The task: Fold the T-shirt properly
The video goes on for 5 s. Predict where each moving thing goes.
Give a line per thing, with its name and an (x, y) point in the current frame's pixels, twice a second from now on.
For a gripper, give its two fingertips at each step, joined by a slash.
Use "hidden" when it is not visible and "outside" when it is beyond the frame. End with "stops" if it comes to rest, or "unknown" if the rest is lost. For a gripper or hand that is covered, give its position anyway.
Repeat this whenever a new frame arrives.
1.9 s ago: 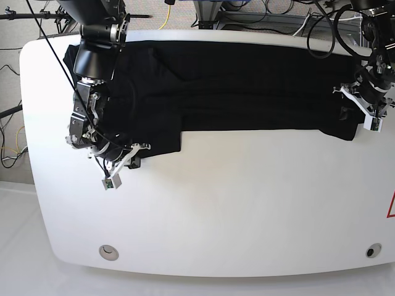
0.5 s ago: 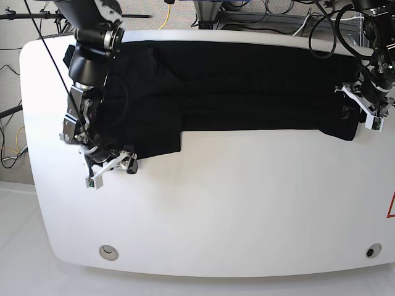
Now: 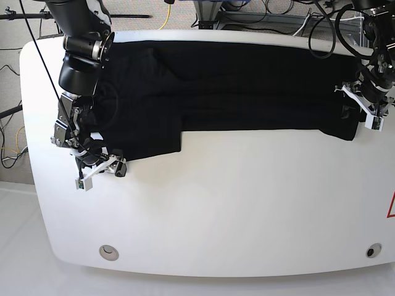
robot's right gripper: (124, 173)/(107, 170) (124, 171)/(108, 168) (132, 166)/(125, 165) (135, 164)/(134, 163) (139, 151)/(138, 151) (138, 143)/(137, 143) (143, 118)/(142, 119) (148, 106)/(147, 107) (157, 88)/(156, 89) (172, 72)/(171, 72) (180, 54)/(174, 60)

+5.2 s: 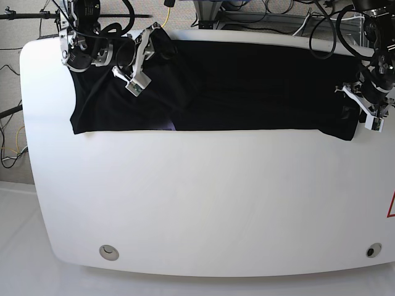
robot's left gripper: (360, 126)/(344, 122) (360, 125)/(343, 121) (360, 125)/(344, 121) (362, 128)/(346, 125) (361, 130)/(345, 127) (363, 131)/(346, 128) (363, 132)/(347, 129) (362, 130)/(345, 127) (347, 130)/(343, 129) (353, 126)/(336, 125) (349, 130)/(334, 128)
robot's right gripper: (173, 56)/(167, 63) (167, 63)/(158, 72) (168, 67)/(155, 80) (169, 76)/(156, 88) (163, 110)/(149, 123) (159, 104)/(146, 117) (159, 97)/(146, 109) (157, 105)/(144, 114) (157, 106)/(157, 106) (154, 105)/(154, 105) (154, 106)/(154, 106)

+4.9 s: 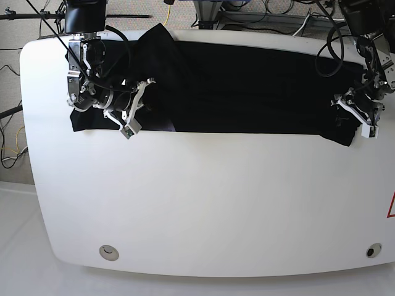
robot's left gripper: (353, 129)/(336, 128) (337, 132)/(330, 131) (352, 137)/(342, 137) (355, 135)/(344, 134) (349, 130)/(347, 129) (355, 131)/(346, 129) (359, 136)/(339, 131) (379, 154)/(362, 150) (375, 137)/(367, 135) (364, 135)/(363, 135) (363, 139)/(358, 138)
robot's right gripper: (154, 106)/(154, 106) (154, 108)/(154, 108) (154, 109)/(154, 109) (155, 109)/(155, 109) (156, 110)/(156, 110) (156, 110)/(156, 110) (156, 111)/(156, 111) stops

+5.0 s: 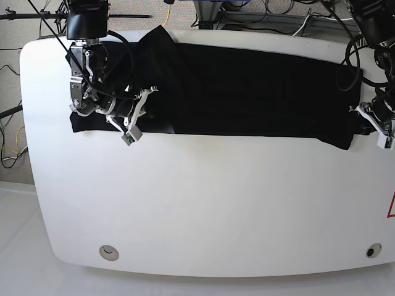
robot's left gripper: (363, 139)/(358, 138) (363, 129)/(351, 129) (382, 136)/(363, 134) (386, 140)/(366, 140) (369, 138)/(358, 138) (352, 133)/(345, 132) (348, 134)/(345, 134) (351, 136)/(335, 133) (385, 130)/(370, 131) outside/(380, 136) (374, 129)/(357, 132)

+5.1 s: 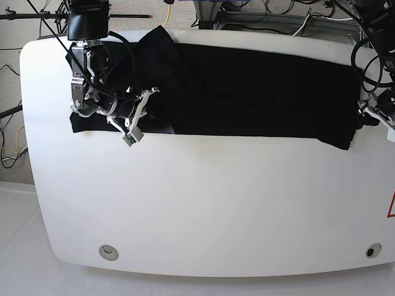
robot's left gripper: (368, 130)/(354, 132) (365, 132)/(352, 132) (364, 132)/(356, 132) (353, 125)/(348, 125) (354, 131)/(354, 131) (360, 144)/(351, 142) (361, 143)/(351, 142) (364, 138)/(351, 136) (384, 132)/(371, 132) (377, 122)/(364, 122) (365, 128)/(352, 127)

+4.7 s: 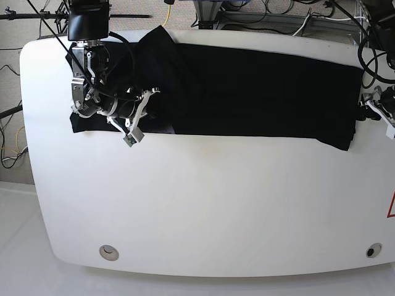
black T-shirt: (210, 91) (210, 91) (210, 91) (210, 91) (210, 90) (208, 90) (208, 91) (210, 92) (204, 91) (199, 90) (195, 89)
robot's left gripper: (371, 124)/(358, 123) (359, 131)/(346, 130) (353, 133)/(341, 132) (344, 132)/(340, 132) (350, 134)/(342, 132) (335, 133)/(334, 133) (332, 140)/(331, 139) (339, 141)/(338, 141) (312, 134)/(310, 134) (278, 118)/(277, 117) (254, 113)/(253, 112)

